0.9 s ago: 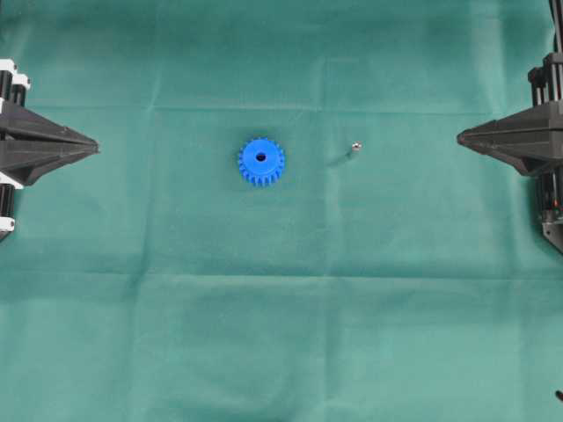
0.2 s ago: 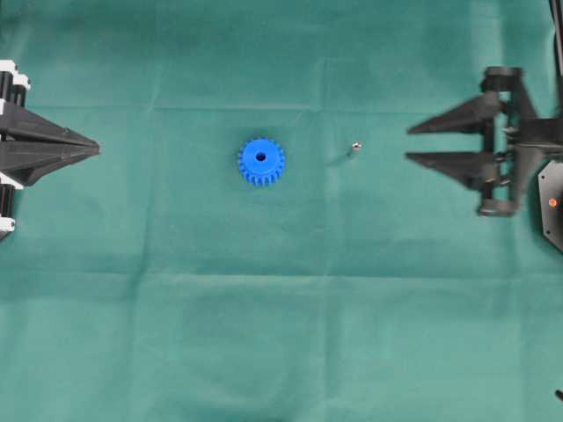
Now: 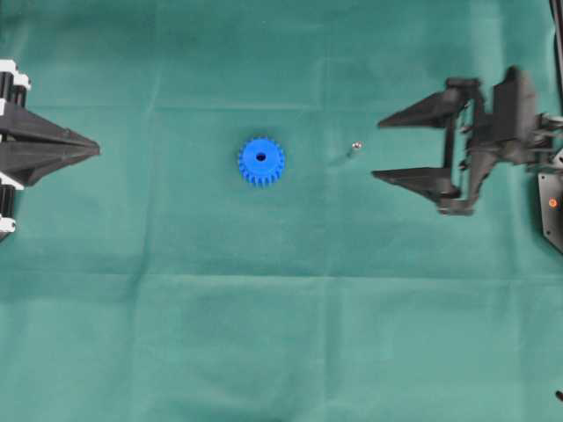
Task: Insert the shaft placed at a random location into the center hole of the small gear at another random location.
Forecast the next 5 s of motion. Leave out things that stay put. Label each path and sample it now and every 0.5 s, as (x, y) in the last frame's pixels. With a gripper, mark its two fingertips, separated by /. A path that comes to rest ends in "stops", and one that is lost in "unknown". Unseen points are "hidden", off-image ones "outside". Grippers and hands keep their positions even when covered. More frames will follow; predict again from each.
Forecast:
small metal shaft: (355, 149) (355, 149) (354, 147) (354, 140) (345, 136) (310, 137) (275, 138) (269, 141) (263, 145) (257, 148) (257, 148)
robot's right gripper: (370, 173)/(375, 119) (343, 170)/(351, 124) (345, 155)/(348, 140) (346, 149)/(347, 141) (343, 134)/(344, 126) (315, 130)/(316, 122) (262, 138)/(263, 131) (247, 145)/(248, 138) (248, 148)/(249, 140) (245, 148)/(246, 141) (243, 146)/(244, 139)

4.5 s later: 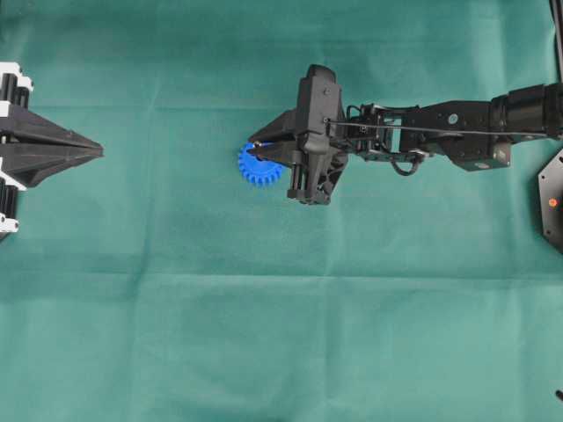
robot's right gripper: (245, 148)/(246, 140) (243, 146)/(244, 138) (244, 147)/(245, 139) (243, 151)/(244, 143) (246, 154)/(247, 147) (249, 156)/(250, 149) (247, 176)/(252, 132) (248, 168)/(253, 122) (249, 159)/(254, 110) (282, 165)/(287, 117) unknown

